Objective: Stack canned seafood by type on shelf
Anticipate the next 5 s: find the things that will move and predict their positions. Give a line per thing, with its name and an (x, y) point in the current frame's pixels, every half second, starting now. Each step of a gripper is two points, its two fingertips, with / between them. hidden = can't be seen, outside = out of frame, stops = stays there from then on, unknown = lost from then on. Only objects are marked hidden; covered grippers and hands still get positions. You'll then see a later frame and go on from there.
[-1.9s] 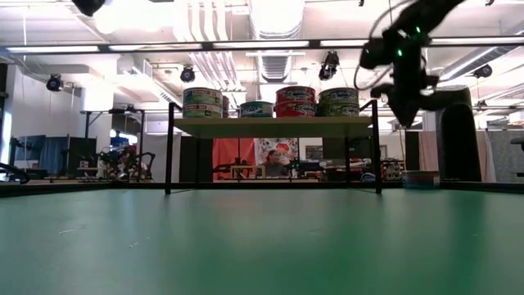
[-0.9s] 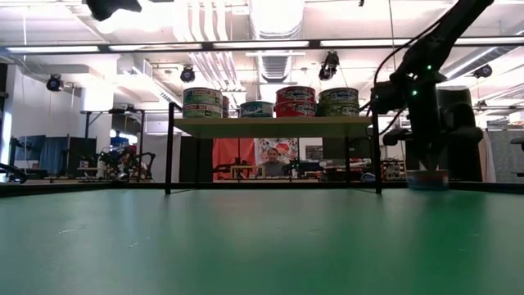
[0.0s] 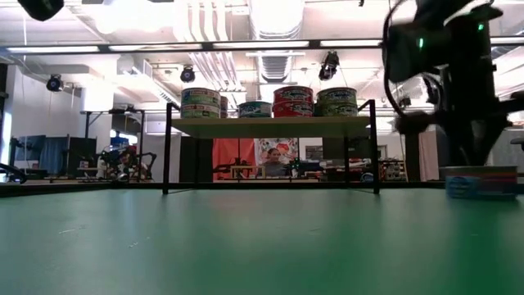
blue salmon can: (481, 183) (331, 186) (243, 187) (243, 187) (243, 187) (243, 187) (237, 186) (235, 183) (236, 179) (236, 142) (237, 84)
robot's left gripper: outside (62, 18)/(61, 17) (98, 60)/(89, 45) (125, 85)/(118, 69) (145, 123)/(140, 109) (162, 168)/(155, 162) (187, 212)/(180, 213) (204, 201)/(194, 197) (195, 199)/(177, 192) (128, 154)/(112, 140) (155, 48)/(151, 43)
robot's right gripper: (479, 191)/(480, 191) (331, 181)/(332, 181) (247, 79)/(249, 82) (320, 62)/(318, 92) (440, 94)/(418, 142) (335, 222)/(346, 219) (227, 233)/(280, 226) (205, 205)/(256, 204) (202, 202)/(249, 202) (195, 134)/(239, 138) (212, 97)/(250, 101)

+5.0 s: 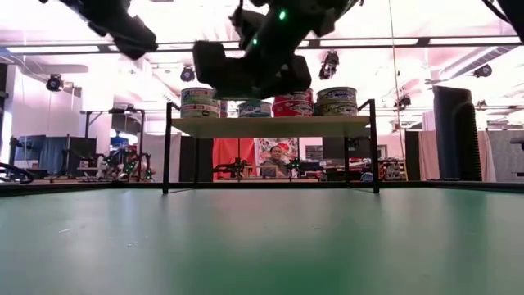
blue salmon can: (237, 84) (242, 90) (238, 99) (238, 101) stops
robot's left gripper: (155, 48)/(151, 43) (191, 48)/(191, 47) (218, 58)/(218, 57) (235, 86)/(234, 85) (238, 95)/(237, 94) (231, 99)/(230, 98) (232, 100)/(231, 99) (233, 101)/(232, 101) (235, 103)/(234, 103) (237, 102)/(236, 102) (238, 100)/(238, 99)
robot's right gripper: (212, 97)/(250, 101) (222, 102)/(256, 106) (221, 110)/(253, 115) (220, 112)/(252, 116) (222, 115)/(254, 120) (218, 118)/(250, 123) (217, 119)/(250, 125) (221, 128)/(255, 127) (221, 129)/(256, 128) (229, 121)/(263, 123) (226, 90)/(260, 105)

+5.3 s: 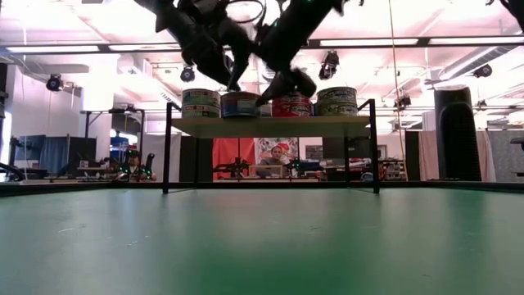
blue salmon can: hidden hidden hidden hidden hidden hidden (480, 190) (470, 190) (408, 189) (355, 188) (334, 188)
robot's left gripper: (239, 92)/(239, 91) (220, 49)/(219, 48) (175, 28)/(173, 25) outside (177, 3)/outside (204, 22)/(203, 18) (229, 37)/(229, 34) (235, 79)/(235, 75) (244, 145)/(243, 141) (244, 146)/(243, 142) (272, 168)/(272, 166)
robot's right gripper: (228, 95)/(253, 109) (220, 97)/(233, 107) (226, 82)/(245, 96) (475, 159)/(509, 155) outside outside outside outside (472, 217)/(441, 207) (367, 178)/(374, 182) (359, 188)/(362, 183)

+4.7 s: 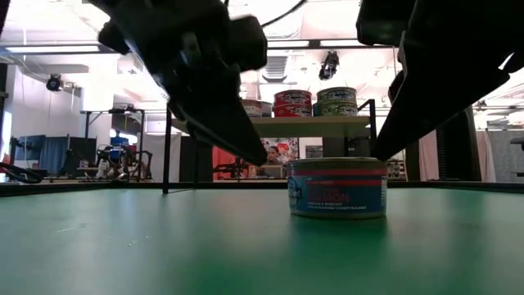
blue salmon can: (337, 188) (333, 188) (330, 188) (331, 188) (332, 188) (330, 188) (316, 156) (286, 106) (268, 98) (250, 89) (243, 85)
robot's left gripper: (259, 157)/(259, 154) (280, 189)/(281, 186) (287, 219)/(287, 218) (291, 216)/(290, 215) (292, 214)/(289, 212) (293, 215)/(290, 216) (295, 191)/(294, 190) (228, 64)/(227, 60) (194, 33)/(193, 30) (203, 47)/(203, 45) (221, 55)/(221, 54)
robot's right gripper: (365, 178)/(366, 177) (321, 200)/(331, 195) (312, 216)/(320, 212) (316, 218)/(320, 207) (312, 217)/(317, 205) (306, 217)/(309, 198) (307, 200)/(318, 194) (245, 80)/(268, 98) (224, 49)/(255, 63) (224, 79)/(255, 86) (229, 90)/(260, 98)

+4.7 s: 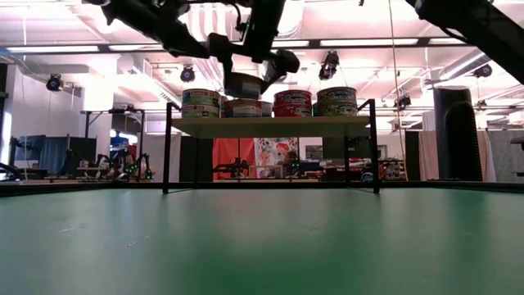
robot's left gripper: (210, 56)/(210, 54) (227, 52)/(226, 51) (232, 59)/(231, 57) (235, 62)/(233, 60) (243, 62)/(240, 60) (250, 85)/(247, 83) (249, 92)/(247, 90) (249, 92)/(247, 90) (239, 60)/(236, 57) (225, 37)/(221, 34) outside
robot's right gripper: (227, 88)/(258, 95) (230, 93)/(261, 101) (224, 92)/(258, 102) (230, 96)/(265, 104) (230, 97)/(265, 104) (230, 98)/(264, 104) (228, 96)/(263, 104) (239, 85)/(275, 96) (235, 91)/(273, 101) (229, 103)/(267, 114) (232, 95)/(270, 104)

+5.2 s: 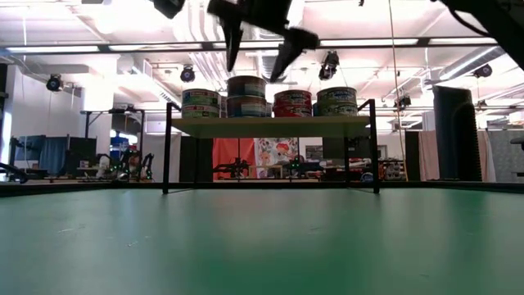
robot's left gripper: outside outside (191, 45)/(188, 36) (215, 61)/(214, 54) (159, 23)/(152, 15) (141, 28)/(133, 22) (123, 68)/(117, 61) (138, 82)/(135, 79) (129, 105)/(124, 99) (129, 114)/(124, 108) (129, 116)/(124, 110)
robot's right gripper: (230, 78)/(270, 89) (245, 66)/(251, 70) (258, 41)/(258, 41) (340, 42)/(340, 42) (423, 53)/(423, 54) outside outside (474, 23)/(473, 24) (473, 31)/(472, 31) stops

